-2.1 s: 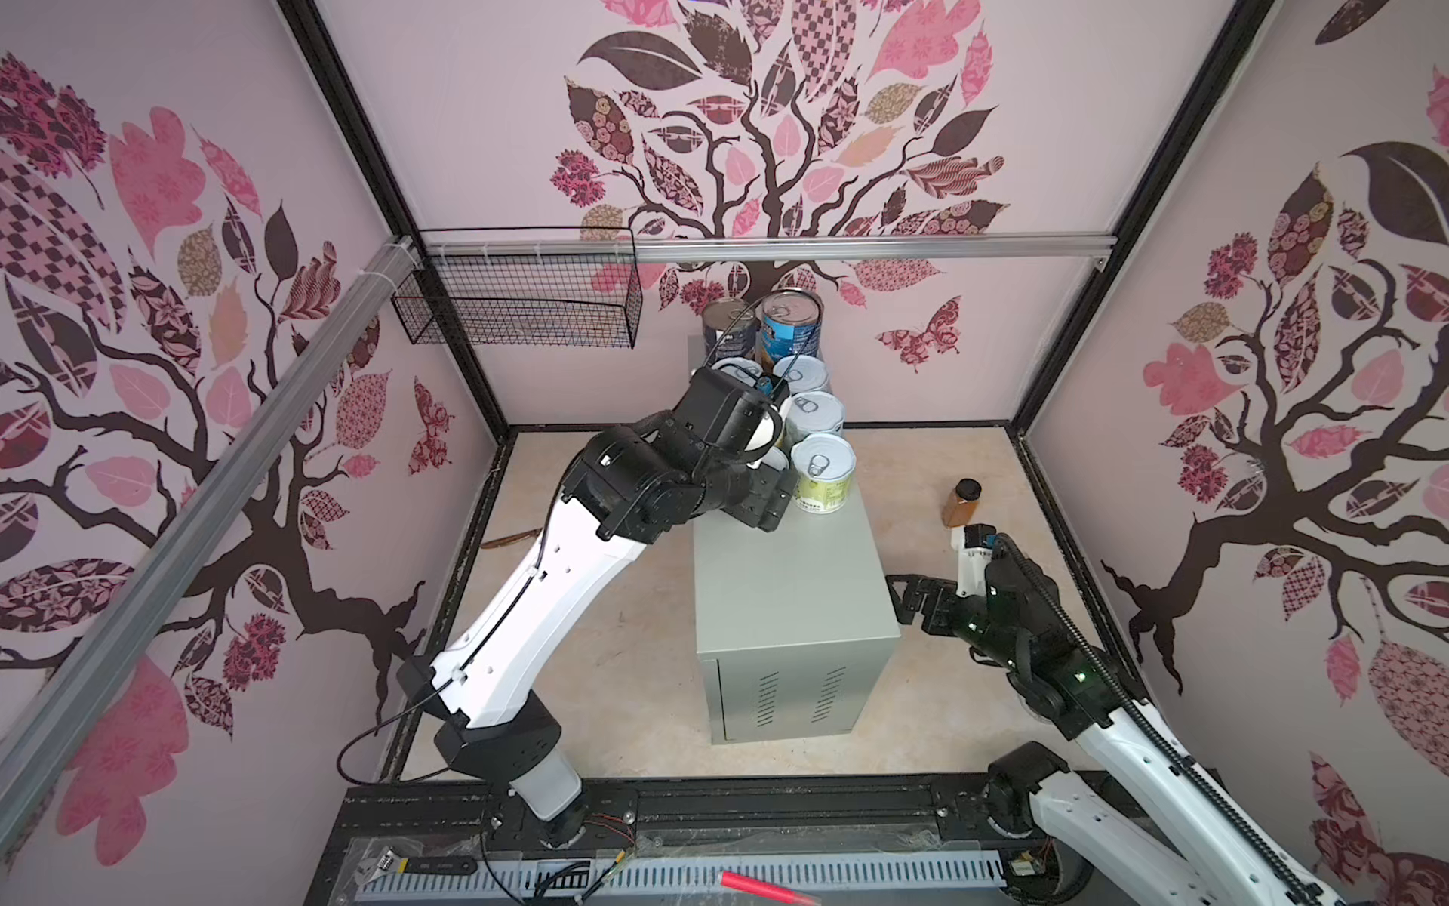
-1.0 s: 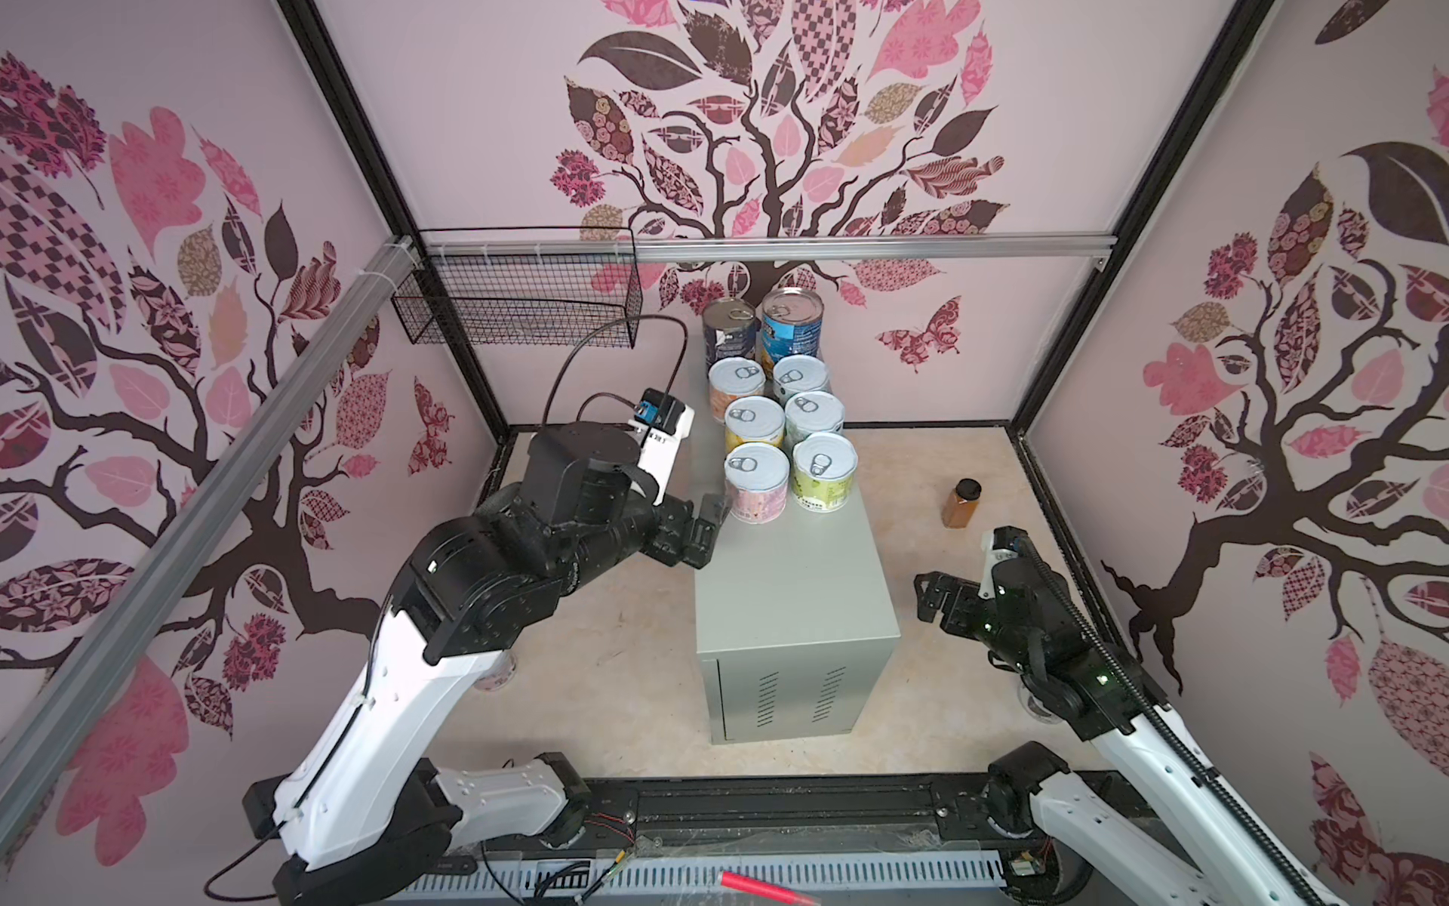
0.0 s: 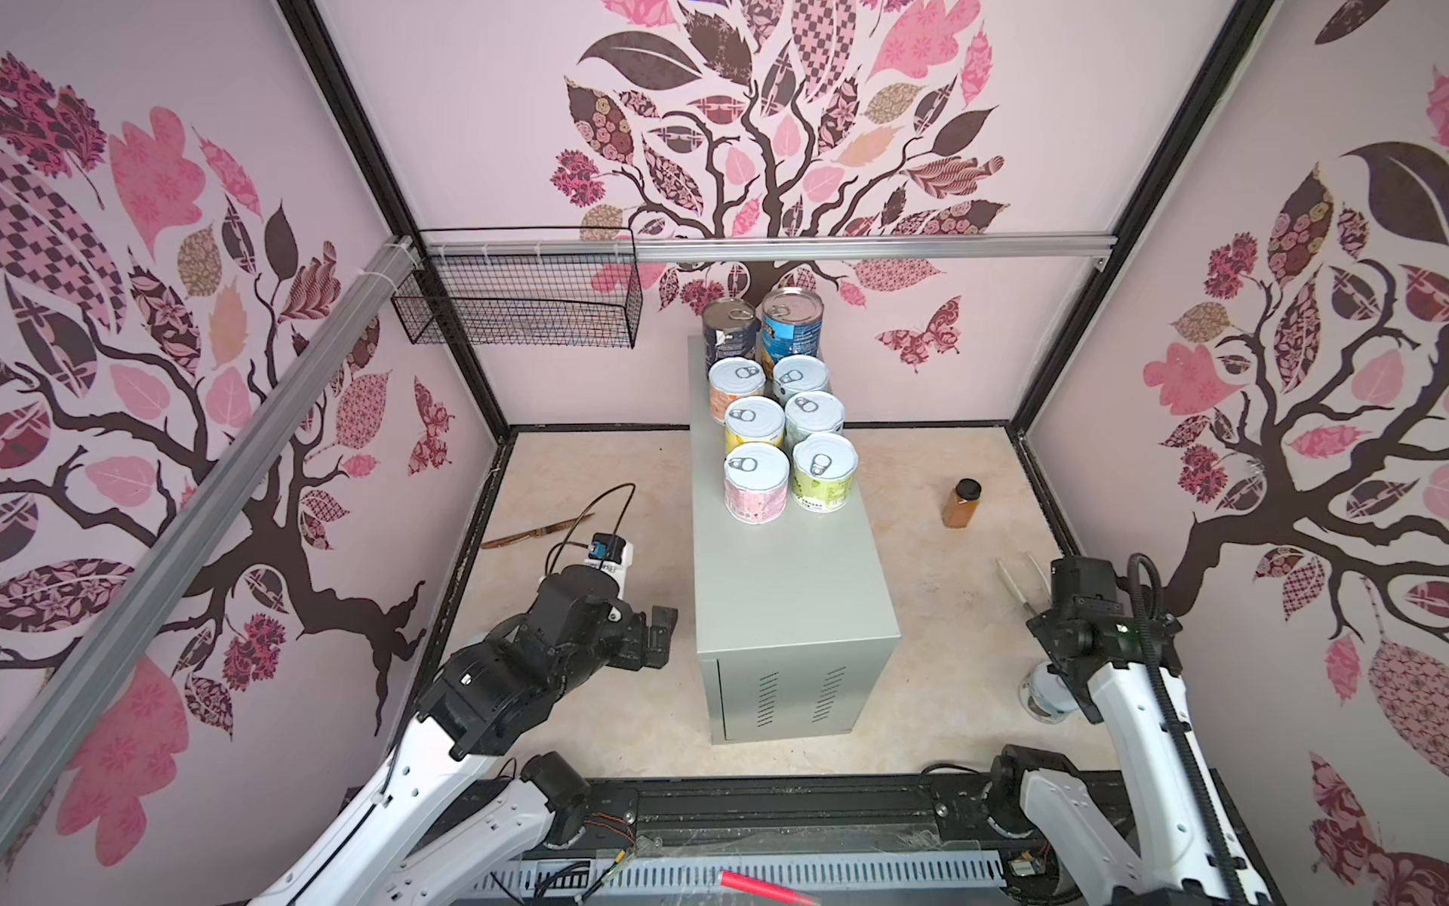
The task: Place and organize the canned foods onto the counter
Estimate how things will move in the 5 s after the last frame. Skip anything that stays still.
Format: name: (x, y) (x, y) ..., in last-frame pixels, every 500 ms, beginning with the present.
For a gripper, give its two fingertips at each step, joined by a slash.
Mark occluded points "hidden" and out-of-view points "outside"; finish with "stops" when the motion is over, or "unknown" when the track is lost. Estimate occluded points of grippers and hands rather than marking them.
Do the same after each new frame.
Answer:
white can with teal label: (1046, 693) (1046, 693) (1046, 691) (1035, 665) (1019, 638) (1012, 627) (1010, 627) (1008, 626) (1000, 611) (984, 565) (975, 532)
robot's right gripper: (1060, 636)/(1105, 700) (1053, 652)/(1089, 716) (1044, 653)/(1079, 714) (1029, 633)/(1071, 686) (988, 610)/(1039, 647) (985, 603)/(1037, 637) (988, 610)/(1037, 643) (992, 611)/(1031, 638) (981, 597)/(1021, 622) (954, 553)/(993, 575) (954, 513)/(995, 531)

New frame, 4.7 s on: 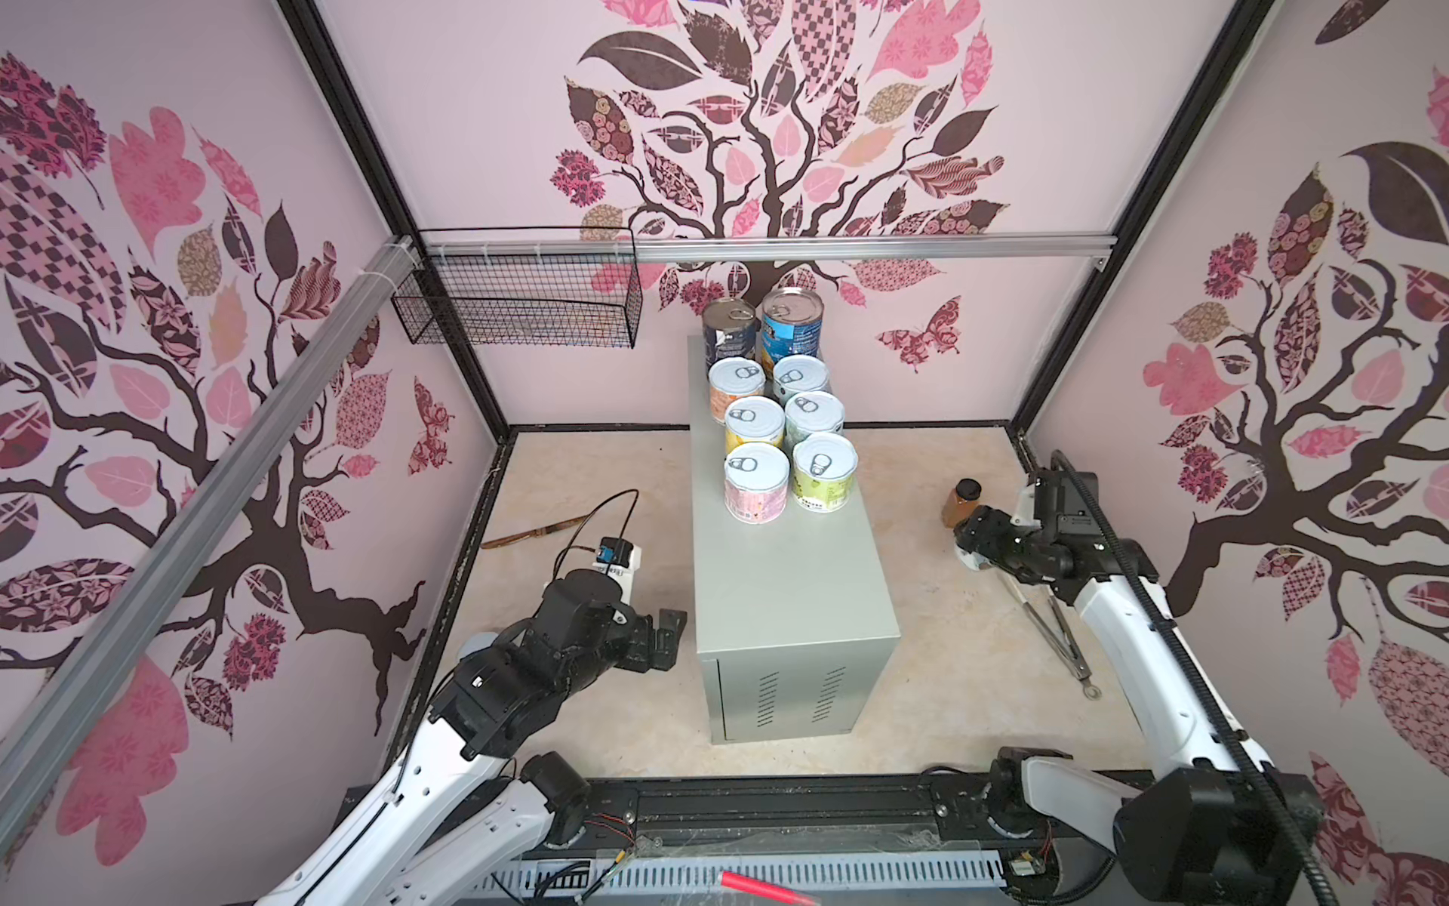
white can with teal label: (978, 546) (973, 523) (964, 502) (928, 499) (880, 525) (854, 549) (843, 535) (833, 523) stops
robot's right gripper: (957, 528)/(997, 549) (953, 509)/(995, 524) (943, 485)/(987, 493) (876, 498)/(921, 491) (852, 530)/(896, 518) (825, 557)/(871, 534) (808, 546)/(856, 522) (791, 536)/(838, 513) (790, 546)/(844, 516) (793, 540)/(844, 509) (789, 541)/(850, 505)

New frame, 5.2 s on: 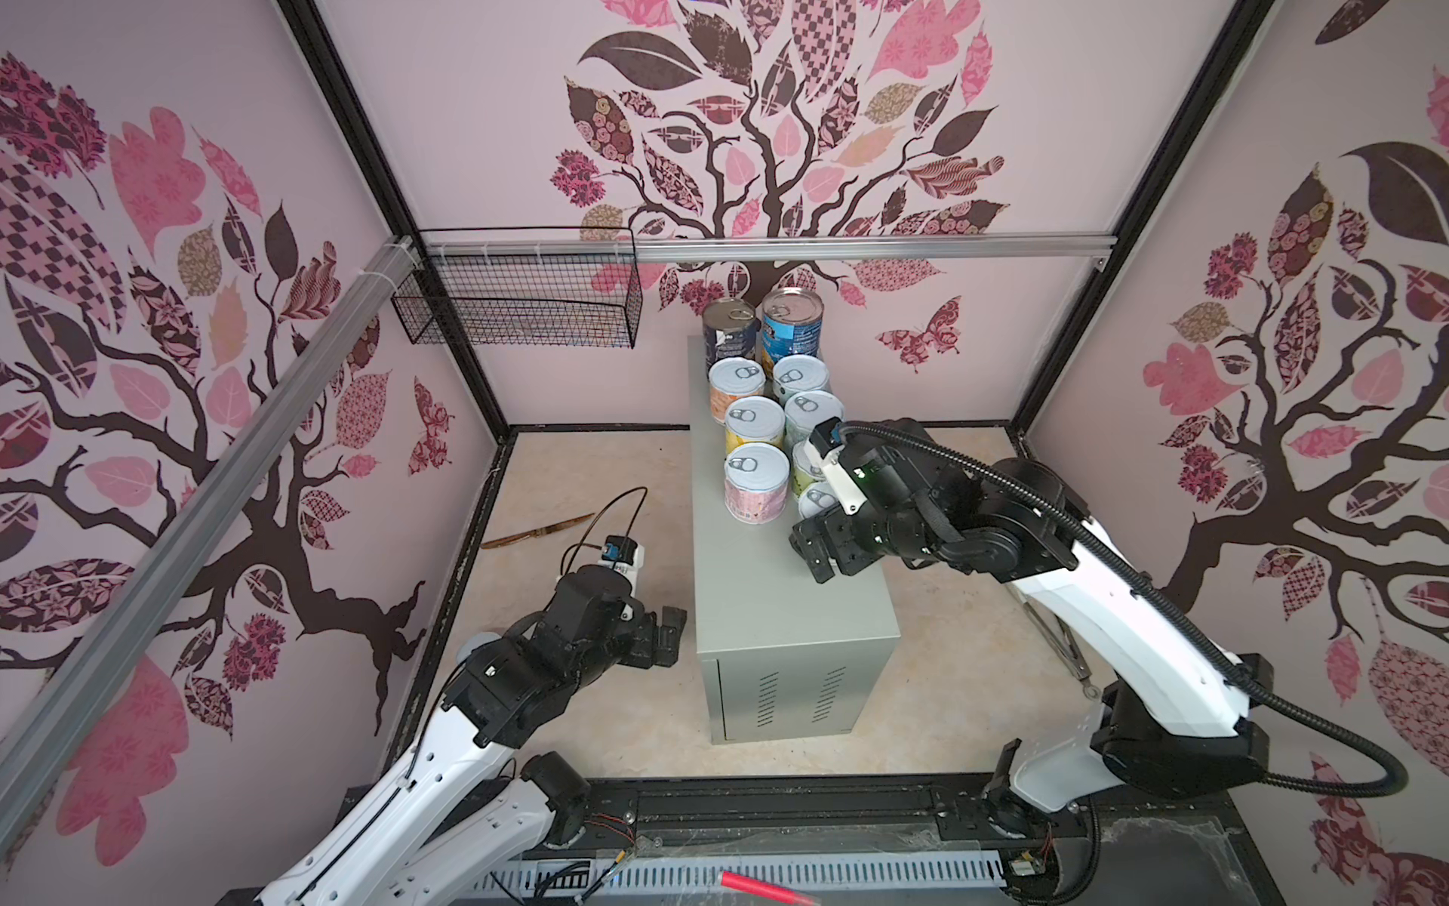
robot's left gripper: (621, 605)/(684, 616) (622, 605)/(684, 617) (612, 604)/(675, 613) (570, 570)/(640, 564) (544, 569)/(608, 545) (506, 576)/(567, 540) (491, 595)/(544, 553) (462, 655)/(502, 603) (460, 666)/(495, 612) stops
robot's right gripper: (793, 542)/(855, 505) (834, 556)/(894, 520) (841, 563)/(883, 539) (941, 519)/(997, 505) (957, 477)/(1027, 485) (935, 524)/(986, 549) (909, 581)/(952, 607) (902, 575)/(940, 604) stops

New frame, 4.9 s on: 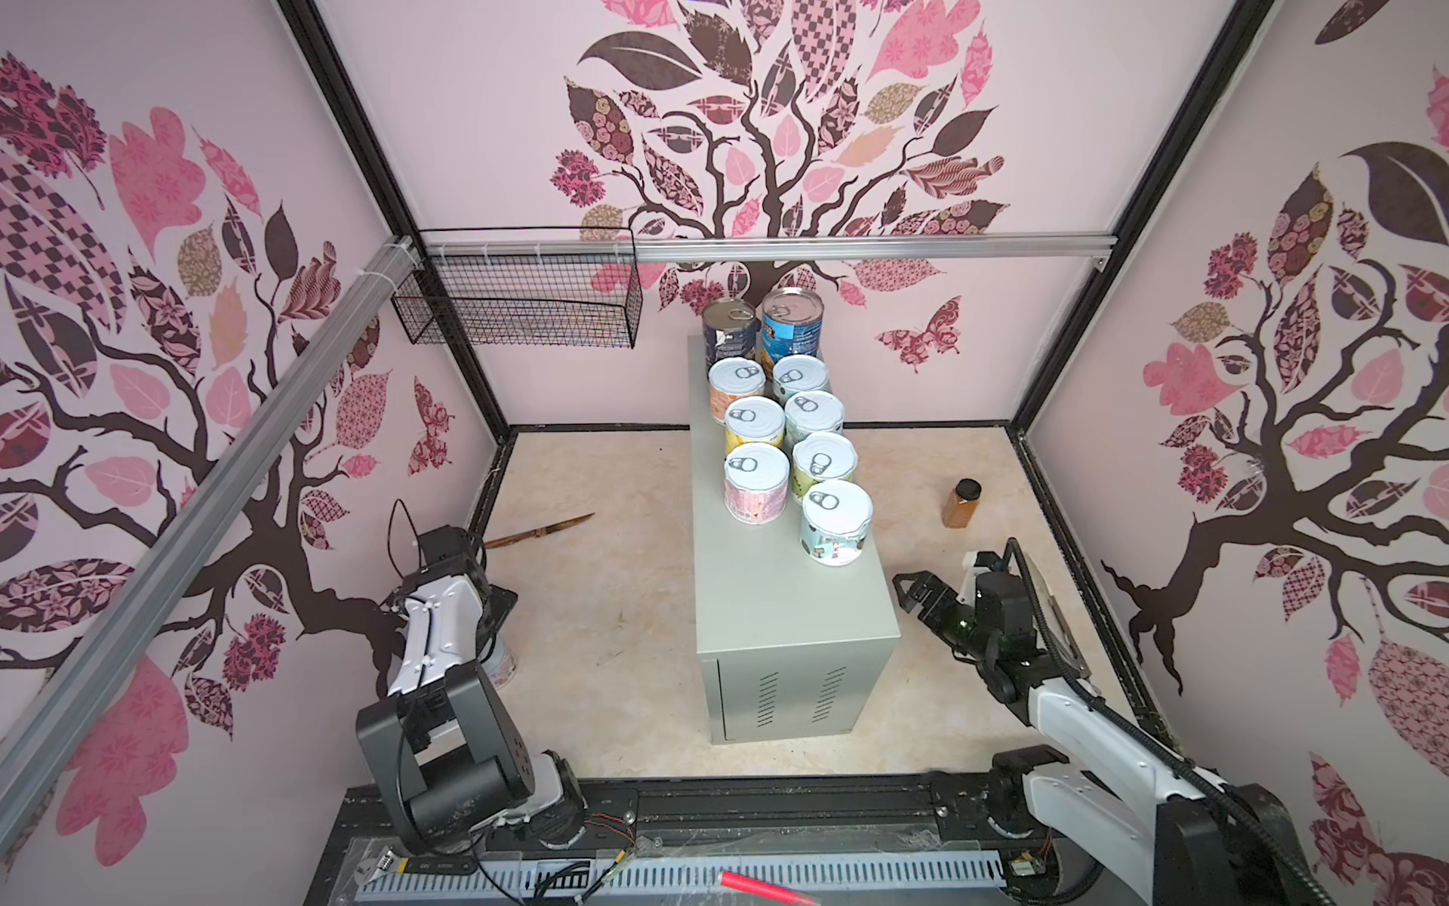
white can with pink-orange label: (487, 661) (487, 659) (497, 645) (507, 631) (521, 581) (530, 537) hidden hidden hidden hidden hidden
robot's left gripper: (456, 672)/(490, 616) (468, 685)/(500, 631) (479, 689)/(504, 639) (500, 668)/(525, 629) (489, 596)/(526, 562) (523, 518)/(573, 496) (605, 493)/(662, 495) (636, 518)/(694, 533) (698, 540)/(753, 564) (735, 528)/(790, 552) (730, 514)/(799, 544)

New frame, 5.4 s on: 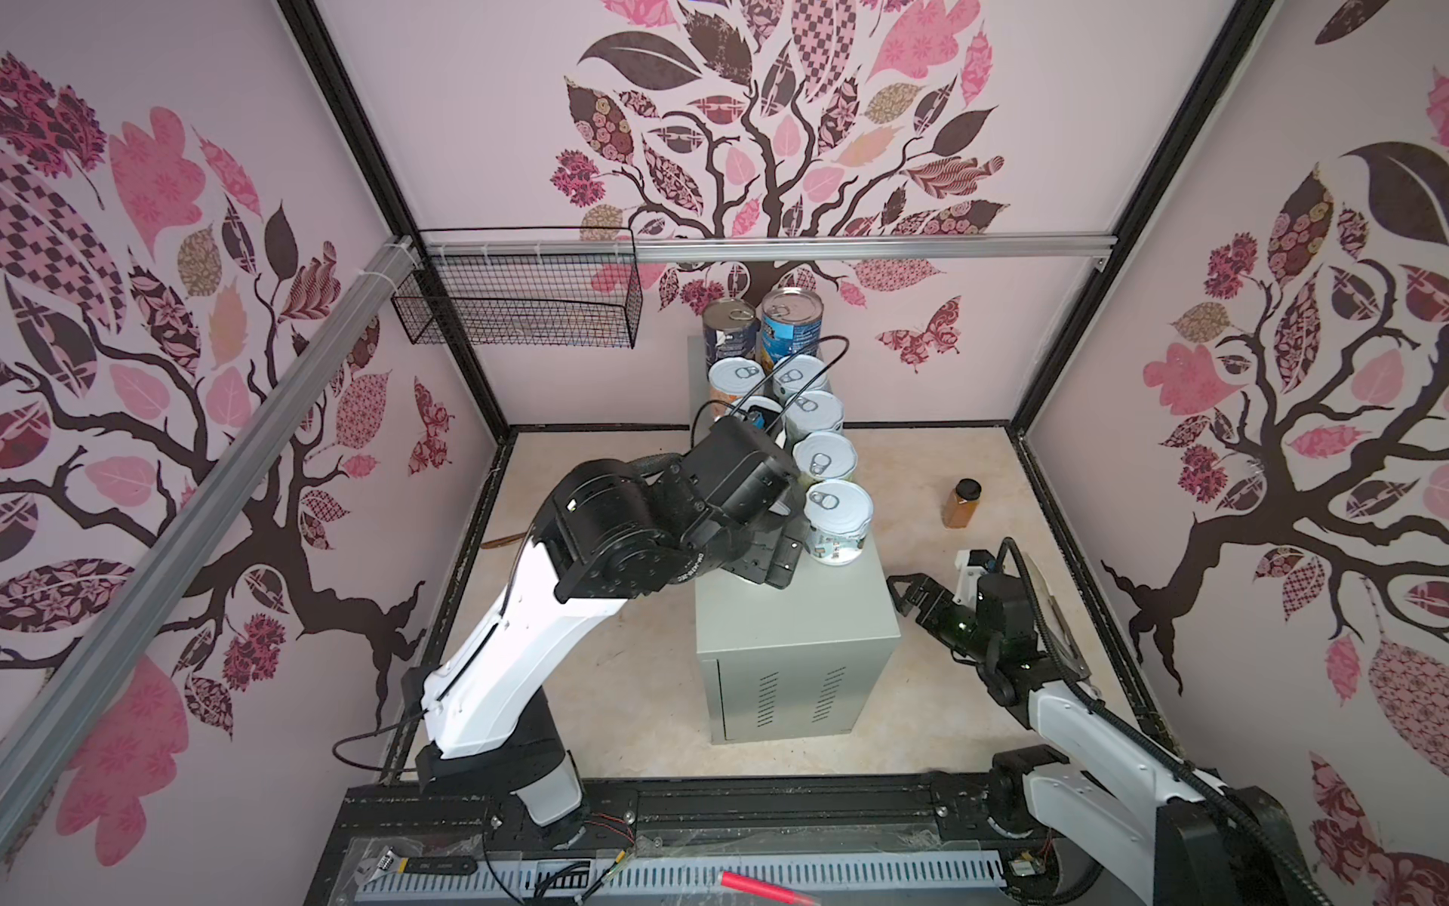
robot's left gripper: (718, 504)/(790, 533) (642, 533)/(703, 553) (668, 531)/(711, 542) (698, 523)/(738, 534) (700, 521)/(741, 533) (677, 522)/(719, 531) (613, 507)/(670, 509) (537, 551)/(602, 526) (520, 566)/(576, 537) (531, 539)/(587, 522) (532, 555)/(586, 539)
robot's right gripper: (889, 580)/(921, 604) (907, 555)/(945, 576) (923, 517)/(970, 529) (899, 506)/(949, 514) (871, 495)/(922, 495) (851, 501)/(903, 495) (884, 487)/(947, 485) (929, 535)/(995, 545) (926, 552)/(989, 563) (931, 556)/(993, 567) (948, 562)/(1010, 576)

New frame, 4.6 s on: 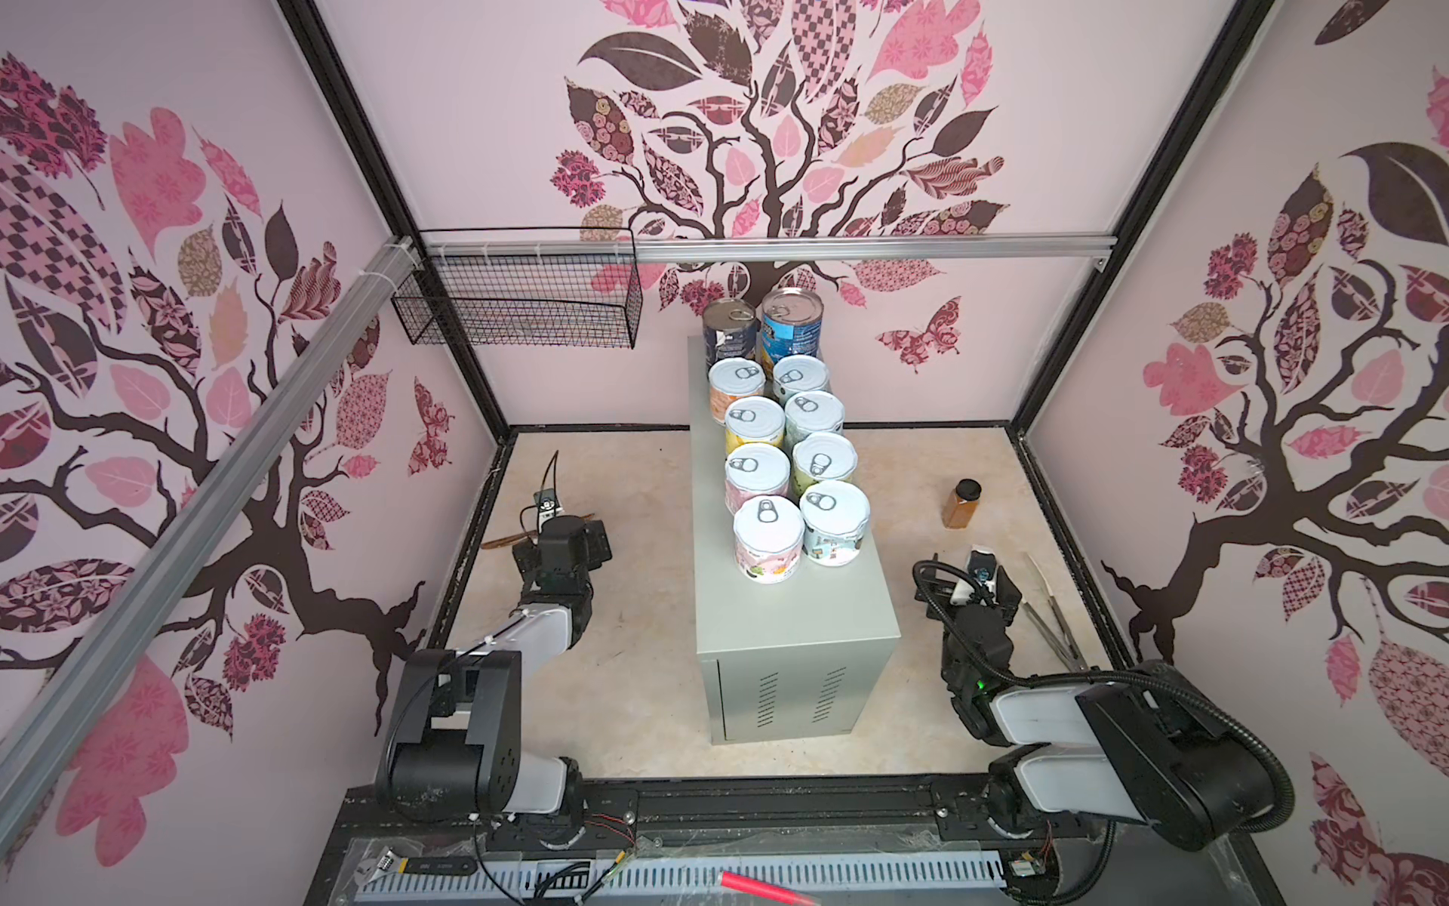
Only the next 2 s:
robot's right gripper: (938, 556)/(1000, 569) (951, 563)/(1013, 577) (938, 526)/(995, 536) (934, 539)/(989, 548) (933, 540)/(988, 549)

